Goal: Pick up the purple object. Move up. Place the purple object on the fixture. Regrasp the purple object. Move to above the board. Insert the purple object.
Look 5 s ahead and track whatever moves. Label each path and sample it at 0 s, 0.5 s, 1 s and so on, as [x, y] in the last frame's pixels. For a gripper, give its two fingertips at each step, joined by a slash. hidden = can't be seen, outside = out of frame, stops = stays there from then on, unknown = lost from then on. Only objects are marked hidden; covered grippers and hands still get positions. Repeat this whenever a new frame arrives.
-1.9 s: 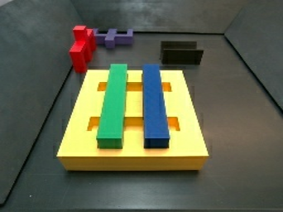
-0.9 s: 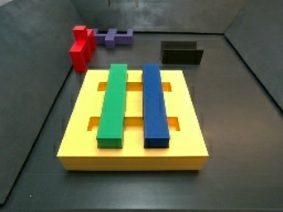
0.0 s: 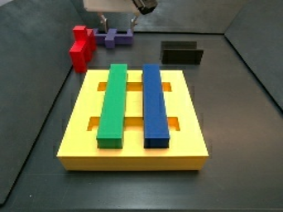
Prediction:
purple three-pronged block: [113, 38] [113, 38] [113, 38] [113, 38] [112, 38] [113, 37] [114, 36] [114, 34] [113, 30] [111, 24] [117, 23]
robot gripper: [107, 33]/[132, 33] [102, 39]/[127, 38] [99, 42]/[124, 42] [99, 43]/[123, 44] [103, 44]/[119, 44] [106, 43]/[117, 44] [107, 42]/[118, 43] [107, 40]/[118, 41] [106, 35]/[117, 36] [103, 29]/[115, 30] [110, 28]/[122, 29]

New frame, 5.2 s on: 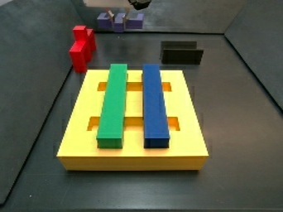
purple three-pronged block: [120, 22] [130, 21] [138, 20] [144, 21] [154, 25] [166, 31] [177, 32] [182, 39] [183, 44] stops
robot gripper: [113, 28]/[125, 28] [123, 28]/[135, 28] [131, 25]/[144, 26] [138, 23]/[152, 25] [149, 26]/[163, 28] [162, 30]/[176, 31] [171, 31]/[186, 31] [177, 39]/[191, 39] [175, 43]/[194, 44] [171, 41]/[199, 43] [172, 37]/[202, 38]

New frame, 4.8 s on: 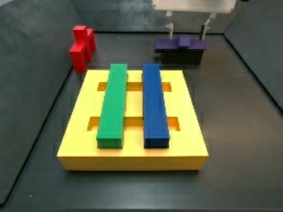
robot gripper: [171, 39]/[202, 40] [172, 34]/[203, 35] [173, 33]/[202, 32] [170, 34]/[200, 33] [169, 35]/[198, 34] [170, 37]/[199, 37] [171, 39]/[200, 39] [170, 40]/[199, 40] [169, 42]/[198, 42] [168, 44]/[197, 44] [171, 44]/[195, 44]

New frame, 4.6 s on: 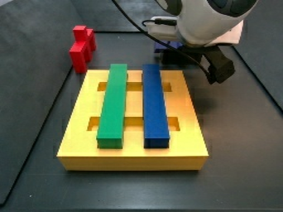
purple three-pronged block: [182, 45] [182, 44] [183, 44] [183, 43] [185, 42] [189, 23] hidden hidden hidden hidden [148, 2]
robot gripper: [168, 44]/[197, 44] [171, 44]/[195, 44] [174, 43]/[193, 43] [177, 42]/[191, 42] [179, 41]/[192, 41] [184, 21]/[198, 22] outside outside outside outside outside

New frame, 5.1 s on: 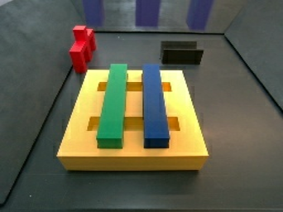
purple three-pronged block: [148, 2] [143, 36] [139, 70] [136, 85] [135, 85] [136, 89] [137, 93] [137, 97] [135, 99] [133, 101] [130, 103]
robot gripper: outside outside [121, 73]/[151, 73] [121, 73]/[150, 73] [120, 74]/[150, 73] [120, 78]/[150, 77] [122, 82]/[151, 82] [123, 87]/[152, 86] [121, 90]/[150, 89] [119, 92]/[147, 92] [117, 94]/[144, 94]

